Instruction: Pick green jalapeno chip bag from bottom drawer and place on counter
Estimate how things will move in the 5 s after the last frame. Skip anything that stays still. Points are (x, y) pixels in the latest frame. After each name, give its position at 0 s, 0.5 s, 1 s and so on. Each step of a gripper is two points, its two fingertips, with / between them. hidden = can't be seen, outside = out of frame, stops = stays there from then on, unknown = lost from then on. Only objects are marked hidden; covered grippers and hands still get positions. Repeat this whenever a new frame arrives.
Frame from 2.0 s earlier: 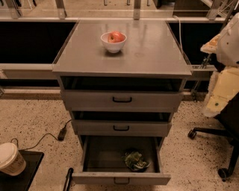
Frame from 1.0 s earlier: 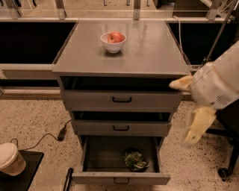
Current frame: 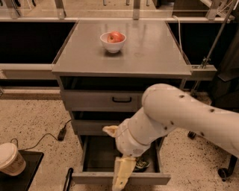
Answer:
robot gripper with yellow fingers: (116, 190)/(103, 129) (118, 190)/(109, 138) (119, 190)/(115, 144) (119, 185)/(120, 140) (122, 179)/(123, 137) (128, 174)/(130, 137) (137, 173)/(140, 141) (136, 173)/(138, 141) (133, 175)/(133, 145) (130, 179)/(131, 151) (129, 177)/(133, 151)

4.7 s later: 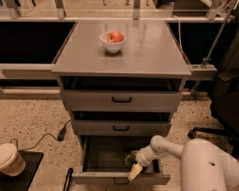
green jalapeno chip bag: (136, 161) (136, 161) (136, 160) (136, 160) (136, 159) (136, 158) (136, 159) (136, 160) (136, 162) (136, 165) (136, 166)
robot gripper with yellow fingers: (130, 179)/(132, 152) (129, 176)/(134, 151) (126, 174)/(134, 151) (123, 174)/(132, 151) (122, 169)/(132, 149) (122, 166)/(132, 148) (121, 169)/(131, 151) (120, 171)/(131, 153) (119, 172)/(130, 155) (118, 175)/(129, 158) (118, 176)/(128, 159)

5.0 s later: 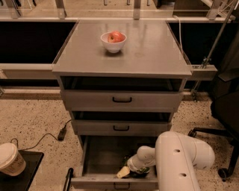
robot gripper with yellow fingers: (118, 176)/(128, 159) (115, 175)/(126, 156) (113, 175)/(125, 155) (115, 163)/(128, 147) (118, 158)/(131, 144) (121, 157)/(133, 144) (124, 159)/(136, 146) (127, 162)/(138, 148) (129, 164)/(138, 150) (128, 167)/(136, 152) (124, 169)/(133, 153)

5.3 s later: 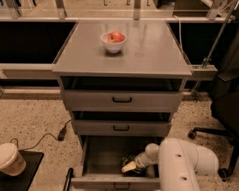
green jalapeno chip bag: (134, 165) (133, 165) (132, 167) (132, 167) (132, 158) (132, 146) (132, 138) (133, 140) (132, 135) (129, 130) (128, 128)
robot gripper with yellow fingers: (122, 170)/(131, 154) (125, 169)/(131, 157) (128, 168)/(131, 163) (130, 166)/(132, 163) (131, 156)/(133, 154) (132, 145)/(134, 142) (132, 137)/(136, 134) (132, 138)/(136, 134) (132, 133)/(136, 130) (128, 131)/(132, 128) (127, 130)/(132, 126)

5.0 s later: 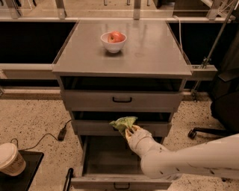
green jalapeno chip bag: (128, 128) (137, 105) (141, 92) (142, 83) (147, 63) (152, 44) (152, 40) (152, 36) (158, 35) (153, 38) (153, 38)
robot gripper with yellow fingers: (127, 130)/(132, 126) (135, 108)/(140, 105) (138, 96)/(144, 92) (139, 87)/(145, 83) (145, 66)/(151, 62) (150, 47)/(156, 43) (150, 43)/(156, 38) (150, 37)/(155, 33) (156, 36)/(161, 31) (152, 40)/(157, 34) (152, 40)/(157, 34)

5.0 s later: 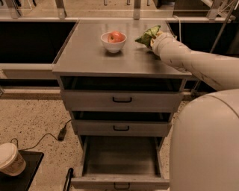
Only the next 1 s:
robot gripper with yellow fingers: (152, 40)/(157, 34) (149, 44)/(161, 30) (142, 55)/(171, 19)

